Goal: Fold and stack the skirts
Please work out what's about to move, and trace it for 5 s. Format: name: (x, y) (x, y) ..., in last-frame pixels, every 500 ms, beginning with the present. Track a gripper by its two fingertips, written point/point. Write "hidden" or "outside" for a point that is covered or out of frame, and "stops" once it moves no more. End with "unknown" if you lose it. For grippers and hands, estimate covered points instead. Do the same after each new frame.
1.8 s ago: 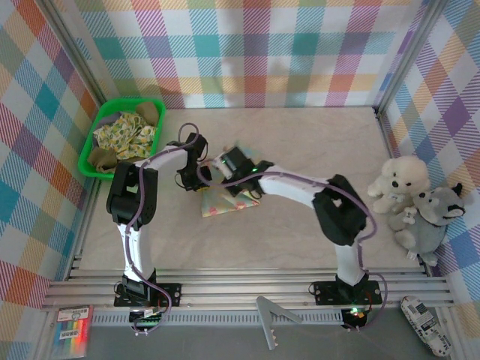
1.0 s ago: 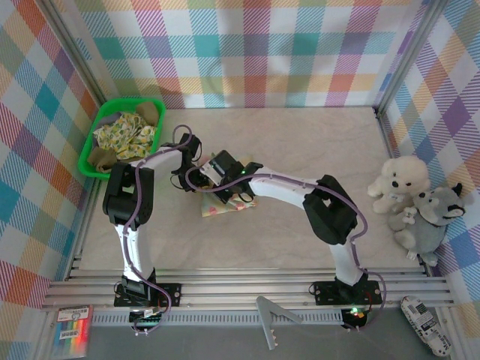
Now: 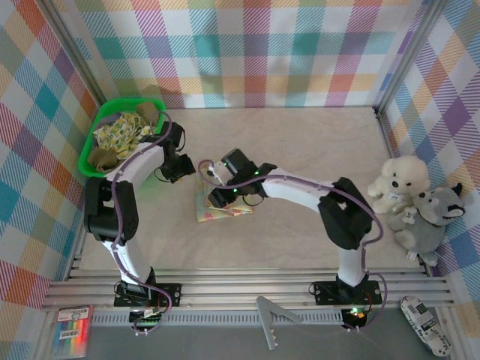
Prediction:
pastel floral skirt: (223, 190) (223, 191) (225, 190) (232, 188) stops
robot's left gripper: (182, 178)/(190, 174) (220, 186)/(228, 181) (214, 196)/(221, 193) (215, 179)/(227, 177) (188, 182)/(211, 171) (202, 200)/(221, 183) (204, 190)/(218, 181) (206, 189)/(218, 185) (212, 186)/(219, 184) (205, 177)/(215, 173) (206, 183)/(218, 178)
robot's right gripper: (213, 200)/(221, 192) (246, 170)/(246, 170) (250, 191)/(251, 191) (248, 189)/(258, 196) (262, 168)/(285, 174) (246, 166)/(264, 165) (246, 170)/(256, 170) (258, 191)/(258, 191) (254, 181)/(255, 181) (253, 172)/(253, 172) (257, 193)/(257, 193)

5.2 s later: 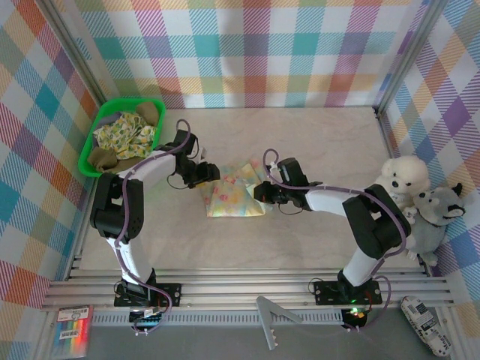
pastel floral skirt: (235, 190) (236, 188) (230, 183) (225, 177) (224, 176) (224, 176) (229, 175) (235, 174) (264, 168) (308, 158) (330, 155)
robot's left gripper: (206, 184)/(218, 180) (215, 186)/(222, 184) (203, 186)/(203, 186) (199, 183)/(199, 183) (187, 184)/(195, 177) (205, 178)/(213, 171) (196, 179)/(204, 170) (189, 181)/(202, 164) (149, 155)/(168, 137) (125, 150)/(148, 137) (123, 129)/(142, 121)
robot's right gripper: (254, 194)/(254, 194) (248, 175)/(248, 175) (242, 166)/(242, 166) (247, 160)/(253, 161) (238, 172)/(238, 172) (235, 174)/(242, 175) (215, 173)/(233, 167) (222, 186)/(241, 173) (277, 173)/(300, 171) (306, 165)/(329, 162) (329, 158)/(353, 156)

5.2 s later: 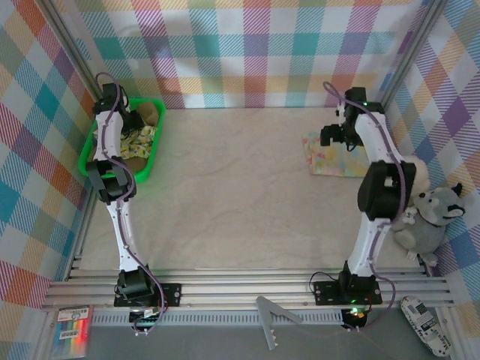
lemon print skirt: (127, 139) (172, 151) (217, 164) (245, 172) (245, 172) (245, 172) (236, 181) (234, 190) (238, 193) (240, 182) (244, 142)
robot's left gripper: (133, 129)/(139, 126) (135, 107)/(135, 107) (243, 135)/(254, 136) (227, 164)/(249, 159) (201, 172)/(221, 159) (203, 168)/(223, 155) (210, 160)/(231, 148) (234, 166)/(253, 158) (256, 166)/(267, 161) (259, 156)/(259, 156) (222, 78)/(222, 78)
robot's right gripper: (328, 143)/(354, 143) (342, 136)/(369, 145) (324, 139)/(345, 151) (298, 164)/(315, 176) (282, 179)/(299, 182) (286, 184)/(293, 183) (272, 198)/(272, 198) (263, 221)/(263, 221) (264, 225)/(265, 224) (269, 214)/(269, 214) (293, 143)/(293, 142)

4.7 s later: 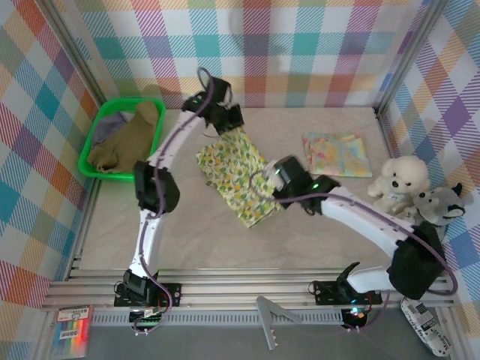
lemon print skirt: (241, 175) (246, 119) (240, 137) (235, 155) (229, 173) (233, 173) (237, 174) (240, 175) stops
robot's left gripper: (240, 124)/(241, 124) (212, 69)/(212, 69) (207, 66)/(207, 65) (201, 52)/(201, 52) (165, 204)/(182, 192) (183, 177)/(203, 162) (185, 203)/(205, 188) (189, 204)/(209, 187) (177, 212)/(194, 191) stops
robot's right gripper: (281, 188)/(281, 187) (296, 133)/(296, 133) (300, 93)/(300, 93) (295, 80)/(295, 80) (266, 217)/(271, 200) (250, 171)/(274, 171) (248, 158)/(267, 172) (262, 144)/(277, 161) (287, 189)/(300, 202) (289, 217)/(295, 223) (286, 218)/(291, 224)

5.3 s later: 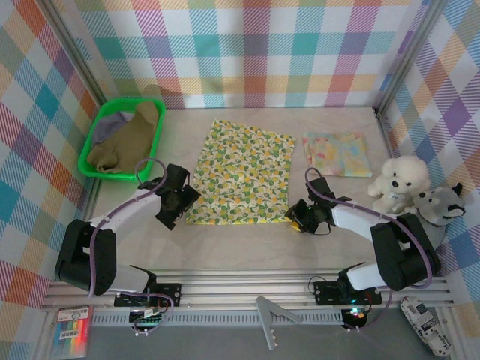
lemon print skirt: (241, 175) (241, 175) (241, 175) (241, 175) (241, 176) (240, 174) (239, 164) (237, 160) (239, 157) (240, 170) (243, 186)
robot's left gripper: (175, 220)/(193, 200) (174, 225)/(192, 204) (174, 225)/(192, 205) (178, 227)/(195, 207) (187, 223)/(195, 213) (187, 224)/(187, 224) (187, 151)/(187, 151) (198, 125)/(198, 125) (205, 131)/(205, 131) (208, 156)/(208, 156) (196, 174)/(199, 171)
robot's right gripper: (286, 218)/(291, 224) (286, 219)/(290, 223) (284, 214)/(289, 219) (285, 217)/(287, 220) (285, 217)/(285, 217) (287, 217)/(287, 217) (295, 169)/(296, 169) (293, 152)/(293, 152) (290, 148)/(290, 148) (285, 161)/(285, 161) (291, 171)/(291, 171)

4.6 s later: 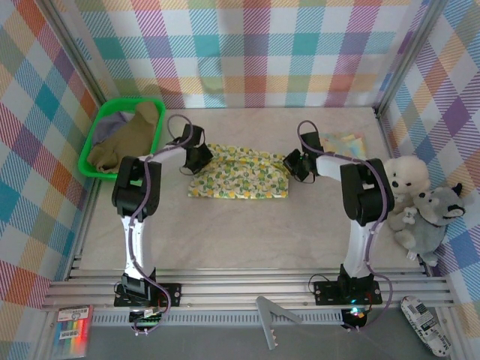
lemon print skirt: (240, 173) (244, 190) (244, 190) (244, 187) stops
robot's left gripper: (207, 163)/(207, 163) (197, 164)/(201, 160) (210, 167)/(229, 153) (214, 168)/(233, 153) (213, 161)/(232, 149) (192, 160)/(211, 147) (218, 195)/(233, 175) (212, 200)/(227, 181) (226, 179)/(240, 171) (239, 200)/(246, 196) (240, 200)/(247, 196)
robot's right gripper: (286, 167)/(286, 167) (289, 165)/(291, 167) (264, 156)/(280, 170) (255, 148)/(268, 163) (265, 148)/(278, 163) (265, 147)/(276, 163) (256, 165)/(268, 182) (264, 178)/(279, 194) (287, 191)/(299, 205) (283, 190)/(293, 205) (285, 192)/(288, 197)

